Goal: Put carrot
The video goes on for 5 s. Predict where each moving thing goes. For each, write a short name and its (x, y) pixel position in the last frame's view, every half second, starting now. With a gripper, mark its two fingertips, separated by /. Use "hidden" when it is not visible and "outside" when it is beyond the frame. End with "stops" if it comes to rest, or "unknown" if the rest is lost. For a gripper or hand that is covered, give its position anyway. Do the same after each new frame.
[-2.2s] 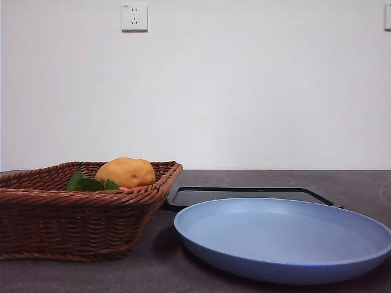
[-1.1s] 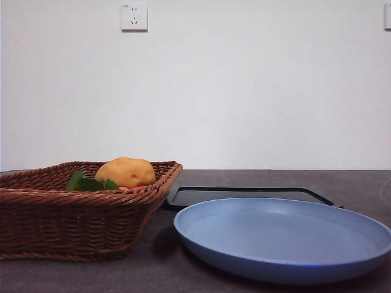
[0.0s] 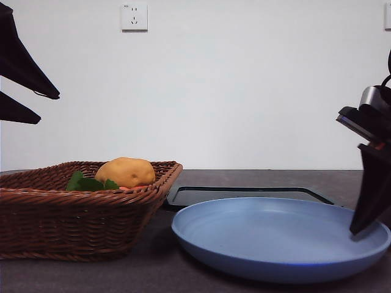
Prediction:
blue plate: (282, 238) (291, 204) (301, 177) (302, 175) (302, 175) (302, 175) (302, 175) (297, 182) (277, 187) (255, 186) (255, 190)
carrot with green leaves: (110, 192) (110, 192) (110, 192) (104, 192) (97, 156) (175, 81) (249, 117) (272, 172) (268, 183) (248, 183) (248, 186)
left gripper: (59, 96)/(40, 120) (91, 106)/(65, 127) (136, 158)/(105, 169) (137, 195)/(114, 200) (130, 165)/(110, 167) (216, 73)/(195, 85) (294, 91)/(265, 110) (248, 65)/(218, 73) (193, 5)/(165, 5) outside outside
right gripper: (353, 233)/(375, 249) (370, 201)/(380, 212) (385, 175)/(390, 186) (388, 173)/(390, 184) (388, 173)/(390, 184) (388, 173)/(390, 183) (387, 173)/(390, 184) (379, 178)/(385, 188) (345, 181)/(352, 188) (305, 182)/(315, 188) (305, 162)/(320, 169)

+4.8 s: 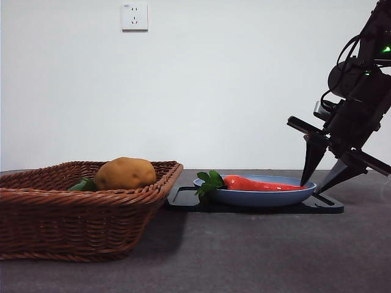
right gripper: (302, 186)/(316, 193) (321, 122)/(332, 127) (348, 86)/(351, 87) (352, 126)/(354, 131) (352, 130)/(355, 134) (353, 129)/(356, 134) (353, 129)/(356, 134) (356, 124)/(359, 129) (374, 92)/(377, 96) outside outside

